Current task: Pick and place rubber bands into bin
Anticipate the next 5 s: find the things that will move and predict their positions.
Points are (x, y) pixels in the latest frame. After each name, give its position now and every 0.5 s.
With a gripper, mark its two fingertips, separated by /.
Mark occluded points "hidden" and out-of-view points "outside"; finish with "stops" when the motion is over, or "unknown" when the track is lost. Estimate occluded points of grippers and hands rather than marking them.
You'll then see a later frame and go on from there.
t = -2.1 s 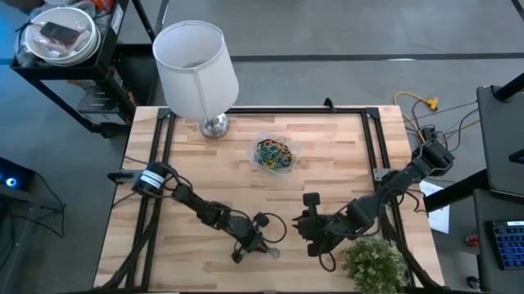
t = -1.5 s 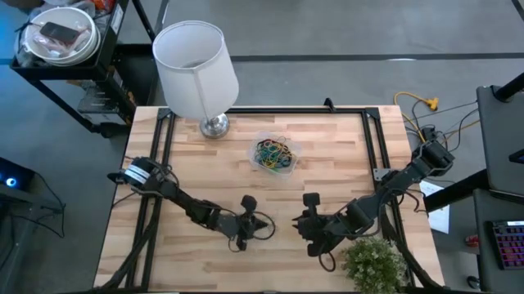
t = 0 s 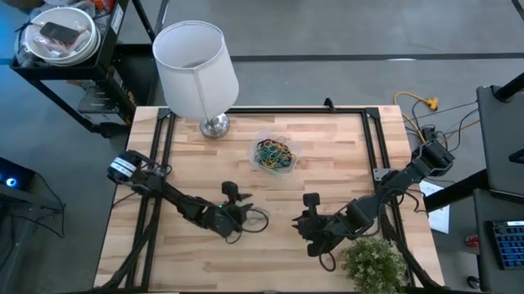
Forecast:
teal rubber band: (258, 216) (260, 215) (261, 215) (261, 206) (261, 185) (262, 163) (270, 151) (276, 147) (274, 148) stops
robot's left gripper: (252, 194)/(253, 202) (257, 209)/(256, 218) (260, 210)/(258, 218) (259, 217)/(259, 217) (263, 207)/(263, 207) (260, 167)/(260, 167) (269, 143)/(269, 143) (281, 142)/(281, 142) (277, 142)/(277, 142) (276, 138)/(276, 138) (273, 139)/(274, 140)

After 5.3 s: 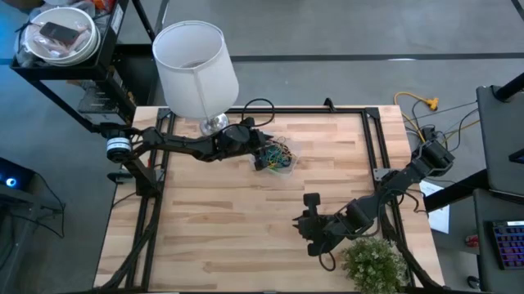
robot's left gripper: (272, 136)/(275, 143) (264, 142)/(266, 150) (239, 145)/(241, 154) (215, 146)/(216, 155) (215, 150)/(215, 159) (206, 160)/(206, 169) (205, 165)/(204, 174) stops
robot's right gripper: (293, 224)/(293, 220) (292, 225)/(292, 221) (286, 225)/(285, 221) (297, 193)/(297, 188) (315, 169)/(314, 165) (332, 171)/(331, 167) (331, 175)/(330, 171) (329, 178)/(328, 174) (332, 180)/(331, 176) (329, 171)/(329, 168) (332, 177)/(331, 173)

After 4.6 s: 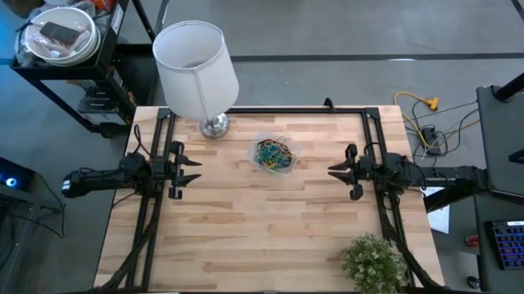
robot's left gripper: (205, 167)/(204, 175) (205, 167)/(204, 175) (205, 167)/(204, 175) (207, 167)/(207, 175) (207, 157)/(209, 165) (209, 160)/(211, 168) (208, 164)/(209, 171) (209, 166)/(210, 174) stops

